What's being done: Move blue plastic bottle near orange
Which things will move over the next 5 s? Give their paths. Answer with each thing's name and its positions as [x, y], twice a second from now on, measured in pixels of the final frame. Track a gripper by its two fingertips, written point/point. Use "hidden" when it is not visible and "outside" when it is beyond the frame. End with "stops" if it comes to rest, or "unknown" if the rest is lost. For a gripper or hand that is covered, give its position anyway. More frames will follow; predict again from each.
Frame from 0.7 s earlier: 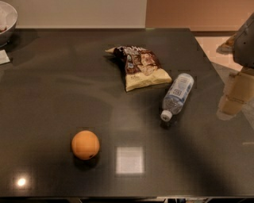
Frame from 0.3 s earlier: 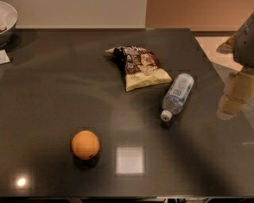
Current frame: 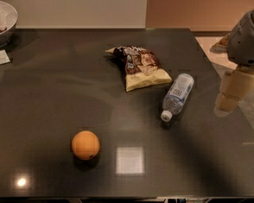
blue plastic bottle: [177, 96] [177, 96] [177, 96] [177, 96] [177, 96] [177, 96] [174, 96] [174, 95] [173, 93] [166, 92] [152, 105]
robot gripper: [210, 50]/[219, 115] [196, 52]/[212, 111] [181, 55]/[207, 108] [166, 57]/[203, 104] [158, 64]/[204, 101] [155, 72]/[201, 100] [160, 82]/[190, 101] [163, 90]/[185, 101] [161, 86]/[185, 98] [153, 84]/[179, 98] [138, 97]/[165, 113]

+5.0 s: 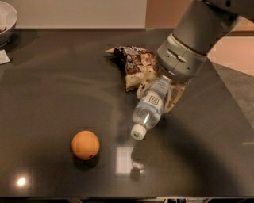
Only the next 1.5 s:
blue plastic bottle: [152, 105] [139, 124] [131, 134] [125, 140]
robot gripper: [138, 97]/[165, 113] [126, 114]/[153, 129] [119, 123]/[145, 138] [113, 128]/[140, 143]

